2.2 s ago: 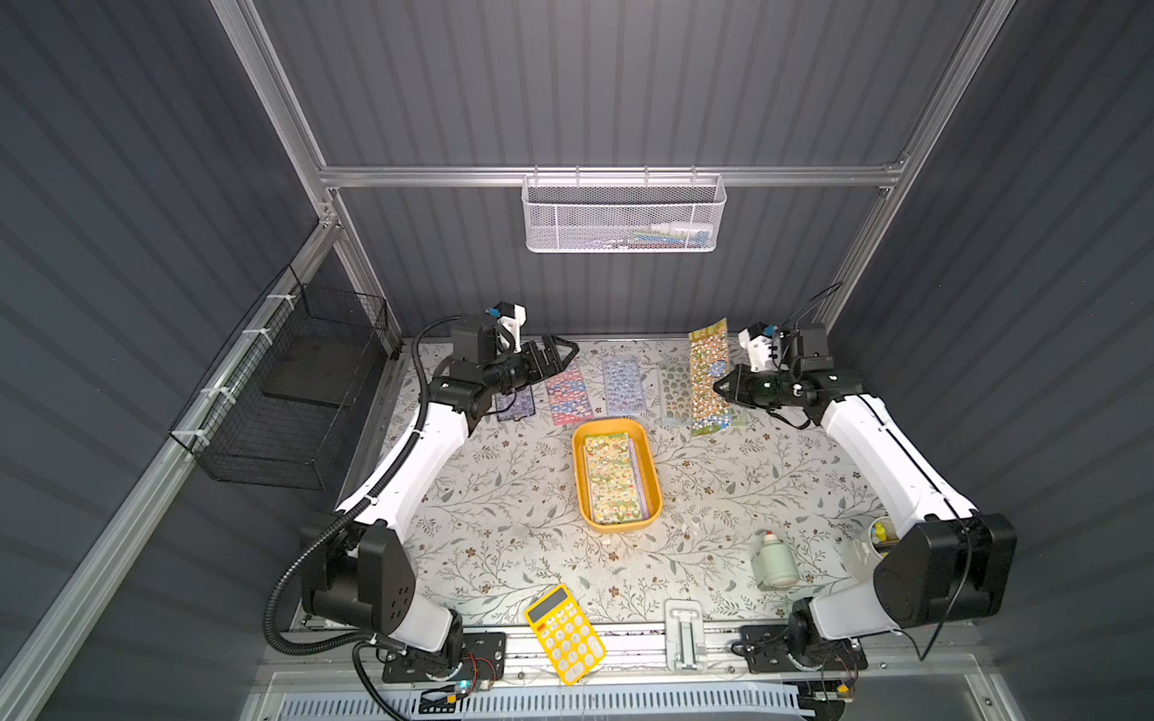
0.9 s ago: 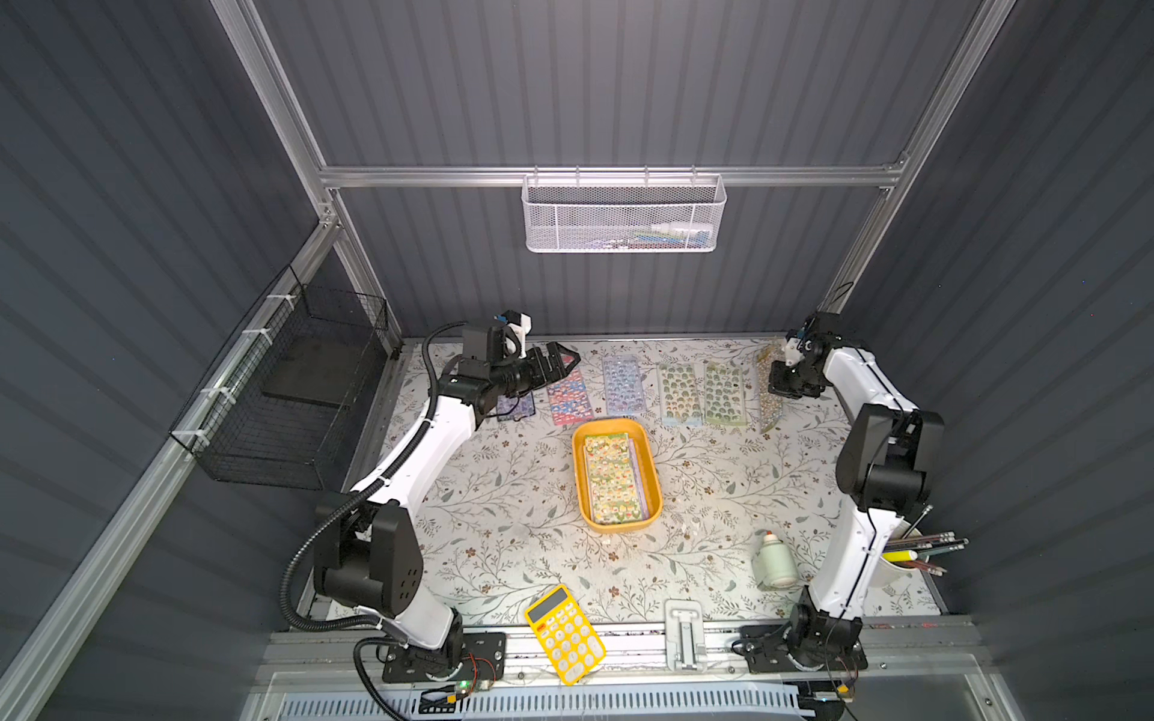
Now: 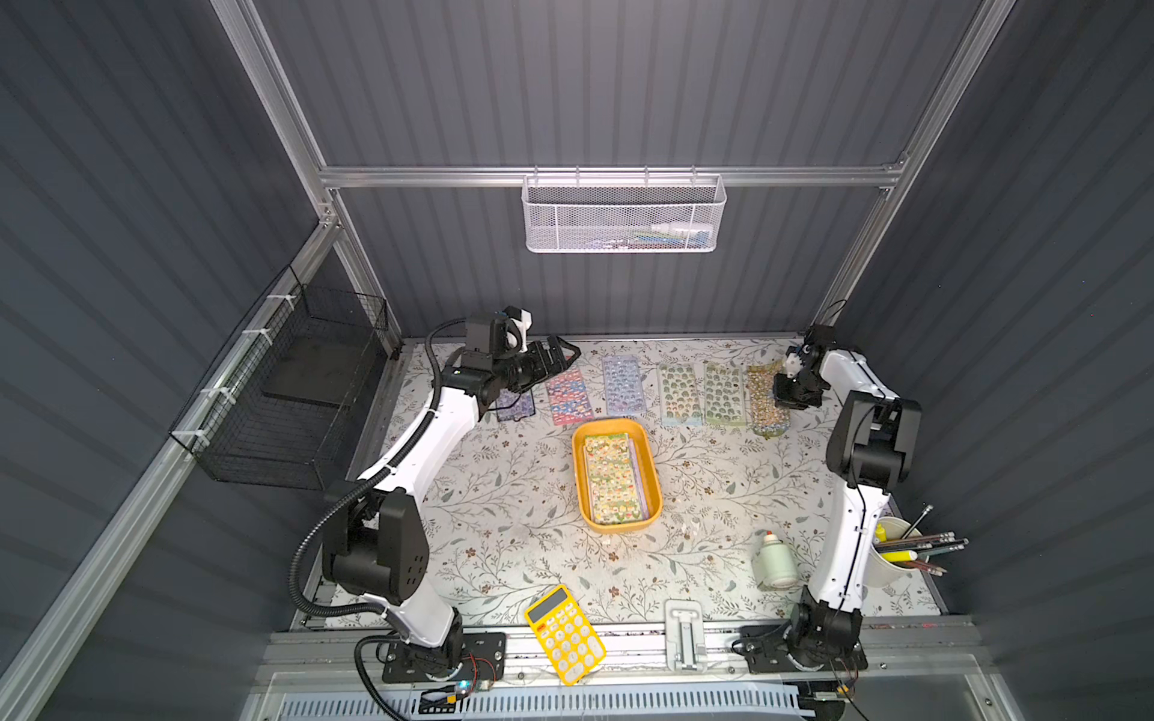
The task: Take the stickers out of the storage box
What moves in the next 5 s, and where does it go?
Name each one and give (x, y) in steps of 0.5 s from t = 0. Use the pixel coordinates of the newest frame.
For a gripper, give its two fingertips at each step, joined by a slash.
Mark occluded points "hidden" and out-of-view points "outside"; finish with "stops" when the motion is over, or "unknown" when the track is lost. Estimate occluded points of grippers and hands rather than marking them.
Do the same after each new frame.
robot's left gripper: (547, 368)/(577, 352) (549, 371)/(578, 354) (541, 374)/(572, 356) (529, 397)/(557, 387) (550, 437)/(578, 430) (570, 443)/(584, 438) (574, 446)/(582, 443) (574, 449)/(587, 445) (576, 445)/(580, 444) stops
robot's right gripper: (776, 404)/(781, 405) (780, 404)/(793, 406) (799, 376)/(824, 381) (727, 369)/(750, 368) (621, 440)/(639, 434) (614, 473)/(624, 470) (597, 477)/(605, 475) (588, 477)/(596, 476) (611, 449)/(622, 446) (626, 480)/(629, 479) (609, 475)/(612, 475)

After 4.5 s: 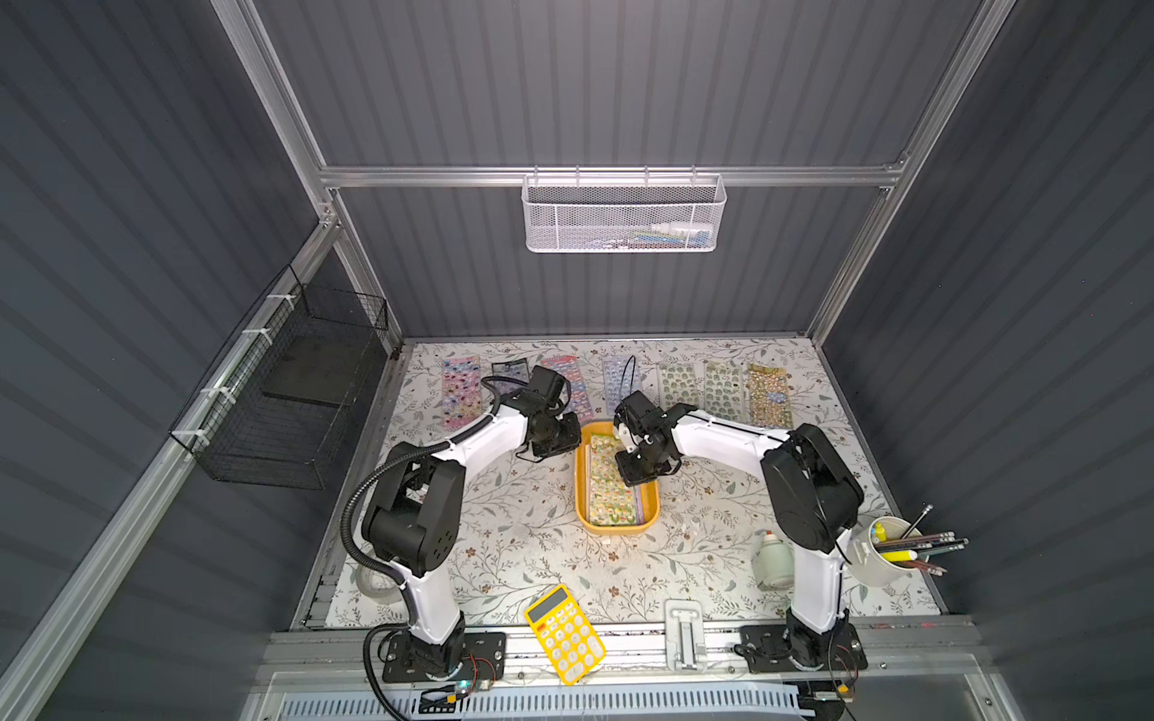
yellow-green sticker sheet: (611, 481) (603, 478) (591, 476) (591, 476) (591, 476) (591, 468) (587, 440) (584, 396) (591, 380) stops
robot's left gripper: (575, 445)/(578, 444) (574, 444)/(577, 443) (564, 449)/(590, 440) (563, 420)/(582, 416) (569, 425)/(575, 424) (574, 423)/(575, 423) (583, 380)/(583, 380) (574, 336)/(574, 336) (578, 318)/(578, 318) stops
robot's right gripper: (626, 480)/(629, 479) (609, 475)/(612, 475) (596, 474)/(600, 473) (596, 473)/(599, 473) (596, 473)/(599, 473) (595, 472)/(603, 470) (611, 417)/(627, 412) (630, 396)/(650, 391) (606, 393)/(615, 392) (604, 381)/(612, 381) (612, 375)/(619, 375)

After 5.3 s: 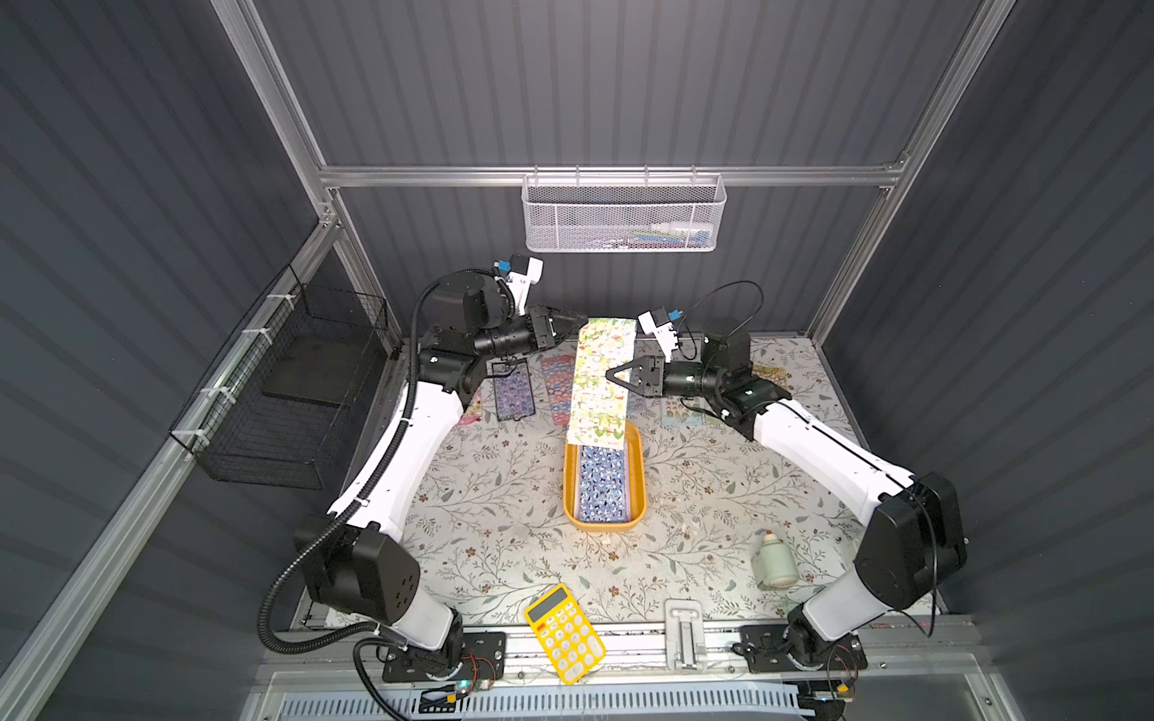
yellow-green sticker sheet: (602, 382) (610, 374) (610, 372) (584, 393) (513, 451) (488, 479) (473, 485) (458, 488) stops
robot's left gripper: (582, 319)/(584, 318) (565, 358)/(586, 348) (607, 385)/(609, 385) (585, 398)/(585, 398) (501, 464)/(501, 464) (478, 489)/(478, 488) (454, 504)/(459, 502) (433, 503)/(453, 496) (420, 491)/(458, 479) (490, 450)/(528, 440) (555, 454)/(575, 449)
robot's right gripper: (607, 376)/(607, 376) (617, 367)/(618, 367) (618, 367)/(618, 368) (621, 368)/(633, 372) (633, 368)/(647, 370) (633, 376)/(646, 377) (632, 374)/(645, 375) (634, 376)/(647, 378) (630, 383)/(644, 384) (613, 430)/(631, 425) (616, 462)/(628, 459)

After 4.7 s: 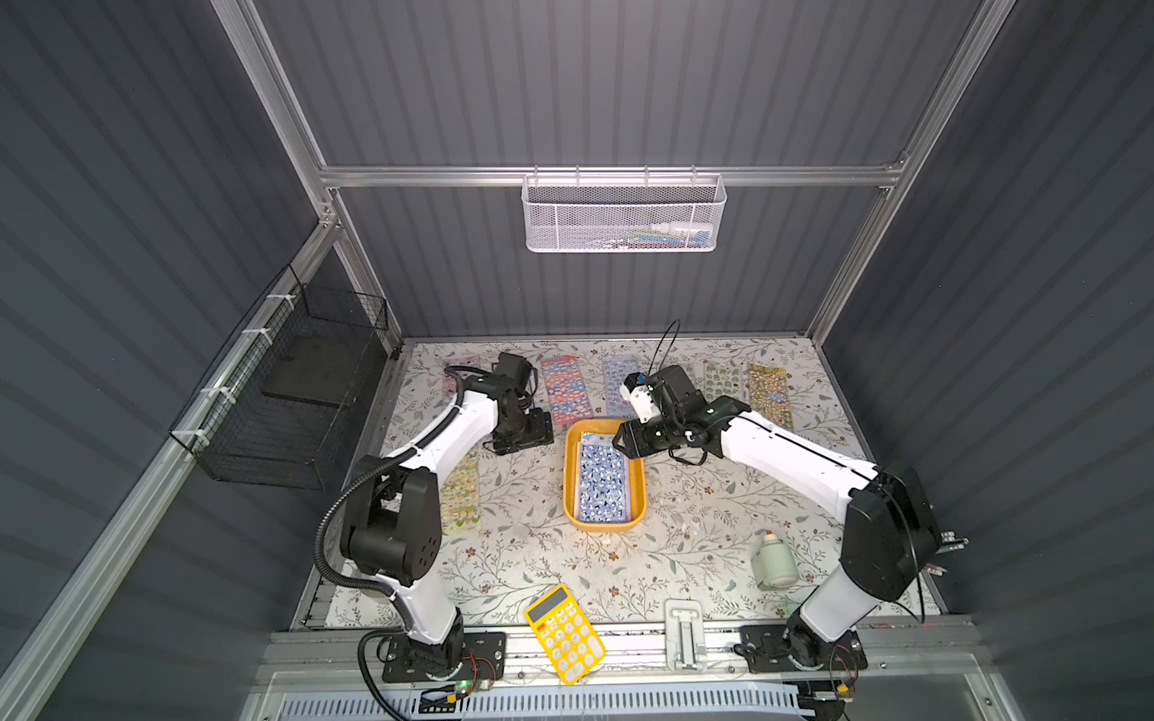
blue and white sticker sheet: (602, 478) (605, 480) (607, 481) (603, 482) (600, 483) (601, 482) (604, 469) (605, 433) (606, 397) (602, 374) (610, 372)
robot's left gripper: (520, 447)/(551, 440) (565, 455)/(576, 452) (577, 461)/(584, 460) (568, 469)/(597, 462) (561, 434)/(591, 430) (574, 438)/(575, 438) (578, 423)/(578, 423) (589, 387)/(589, 387) (592, 351)/(592, 351) (586, 330)/(586, 330) (595, 326)/(595, 327)
robot's right gripper: (614, 444)/(631, 438) (618, 463)/(622, 462) (611, 469)/(613, 469) (590, 469)/(592, 468) (587, 468)/(589, 468) (586, 468)/(588, 468) (593, 447)/(600, 446) (619, 408)/(636, 405) (630, 397)/(648, 391) (627, 391)/(642, 384) (620, 379)/(627, 373)

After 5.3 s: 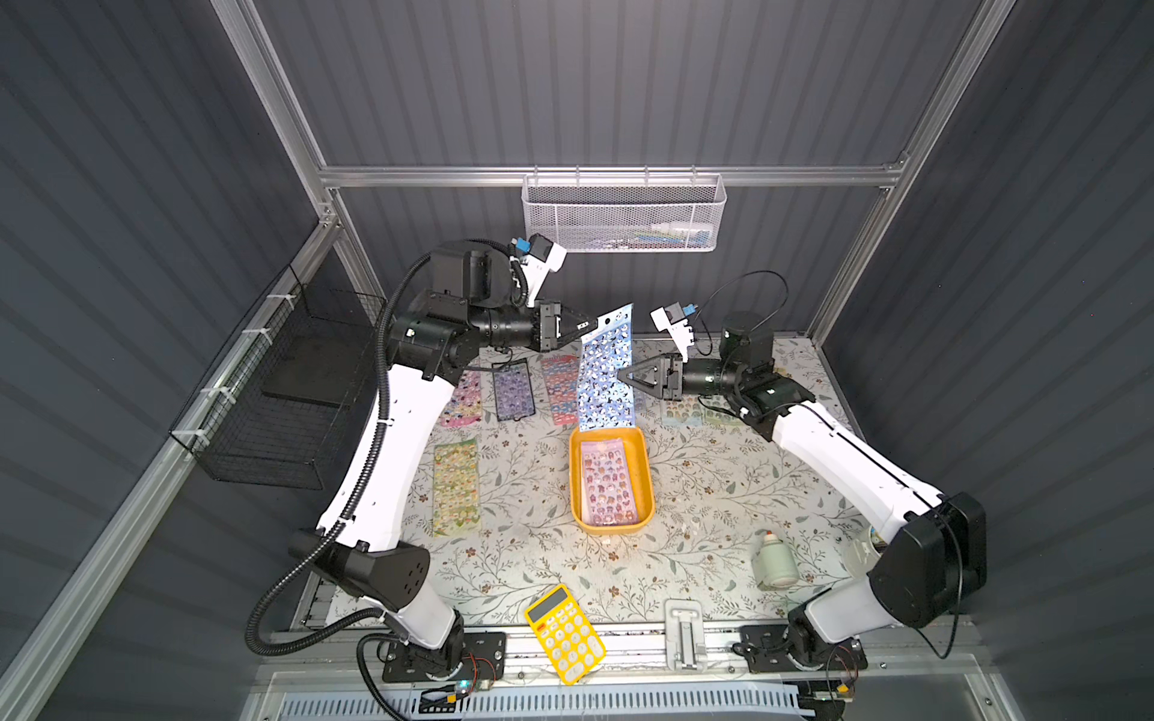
blue and white sticker sheet: (606, 368) (605, 366) (608, 360) (600, 363) (549, 389) (518, 447) (519, 470) (518, 479) (513, 480) stops
robot's left gripper: (596, 324)/(596, 324) (564, 338)/(597, 338) (592, 358)/(600, 358) (599, 357)/(599, 357) (535, 386)/(535, 386) (510, 447)/(510, 447) (513, 466)/(513, 466) (506, 478)/(510, 477) (485, 477)/(503, 471) (496, 447)/(517, 441) (538, 436)/(562, 431)
robot's right gripper: (618, 376)/(620, 375) (625, 370)/(625, 370) (624, 365)/(624, 365) (623, 366)/(625, 367) (635, 369)/(642, 370) (636, 376)/(644, 377) (636, 377)/(644, 379) (636, 378)/(645, 380) (637, 380)/(646, 381) (629, 395)/(643, 393) (617, 440)/(631, 435)

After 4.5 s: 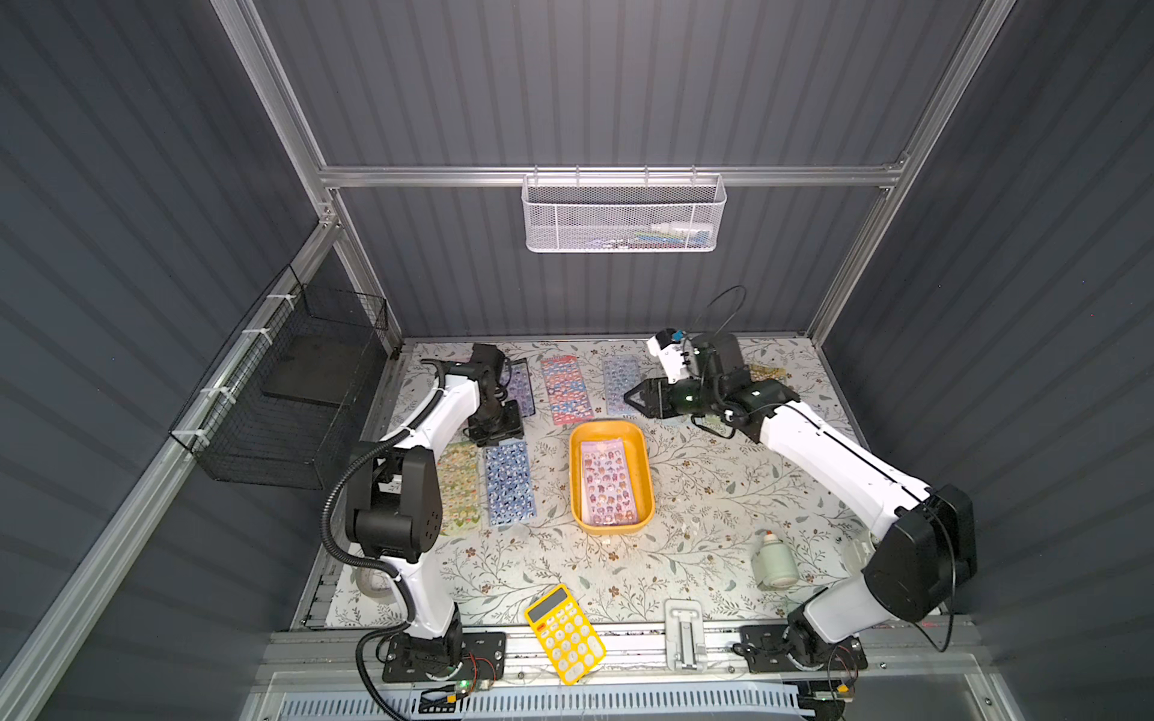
pink sticker sheet: (608, 481) (608, 481) (608, 481) (605, 481) (602, 481) (610, 481) (613, 482) (619, 483) (609, 482) (597, 479) (589, 465)
robot's left gripper: (500, 443)/(522, 438) (541, 437)/(565, 432) (577, 452)/(587, 451) (585, 453)/(592, 452) (578, 452)/(592, 449) (544, 436)/(579, 435) (569, 461)/(592, 458) (584, 470)/(597, 467) (590, 468)/(603, 465) (573, 471)/(606, 463) (591, 451)/(592, 451)
robot's right gripper: (625, 398)/(639, 395) (617, 443)/(630, 437) (619, 469)/(624, 467) (609, 472)/(612, 471) (588, 474)/(592, 474) (609, 462)/(617, 461) (625, 450)/(642, 446) (625, 461)/(639, 458) (611, 463)/(620, 463) (598, 463)/(606, 464) (596, 462)/(603, 464)

